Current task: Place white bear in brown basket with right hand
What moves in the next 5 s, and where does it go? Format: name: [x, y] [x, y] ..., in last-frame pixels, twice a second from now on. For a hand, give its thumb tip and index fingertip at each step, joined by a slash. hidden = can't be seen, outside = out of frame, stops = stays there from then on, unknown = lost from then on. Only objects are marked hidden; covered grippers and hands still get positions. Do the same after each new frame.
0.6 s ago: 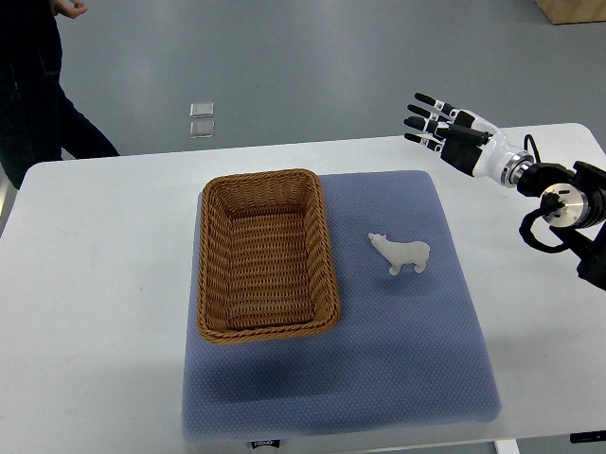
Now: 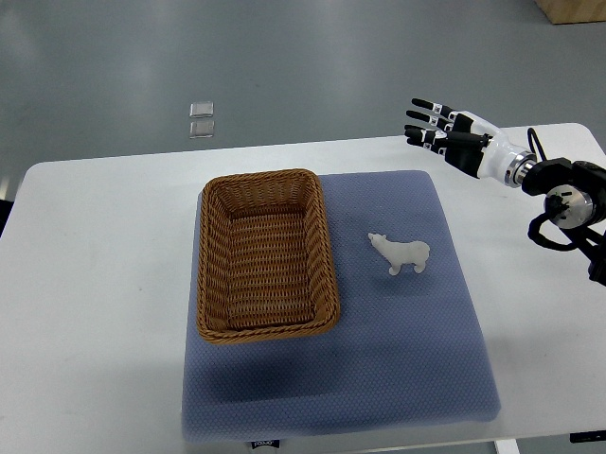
white toy bear: [401, 253] [401, 253] [401, 253] [401, 253] [401, 253] [400, 253] [398, 251] [389, 232] [351, 165] [268, 131] [228, 133]
white and black robot hand: [408, 141]/[405, 128] [411, 178]/[396, 147] [414, 214]/[387, 166] [414, 244]/[378, 189] [414, 268]/[370, 215] [410, 273]/[370, 226] [404, 264]/[383, 235] [396, 244]/[379, 218] [362, 177]/[341, 150] [284, 144]/[253, 117] [245, 147]/[211, 121]

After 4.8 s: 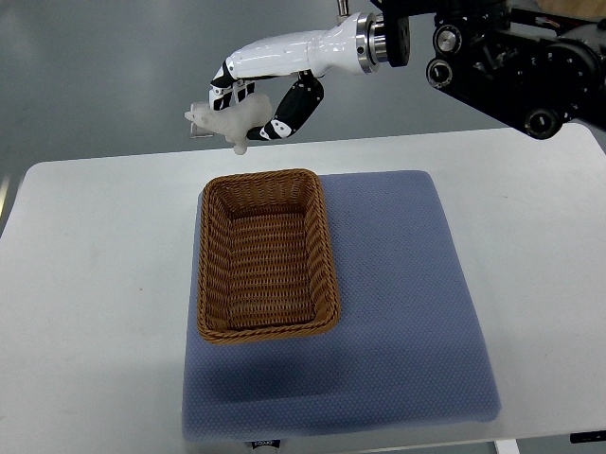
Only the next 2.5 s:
white toy bear: [231, 120] [223, 152] [215, 184] [224, 216] [236, 275] [237, 293]
white and black robot hand: [248, 135]/[214, 108] [241, 166]/[206, 142] [233, 197]/[199, 176] [239, 218]/[193, 199] [251, 213]/[176, 167] [292, 178]/[251, 122]

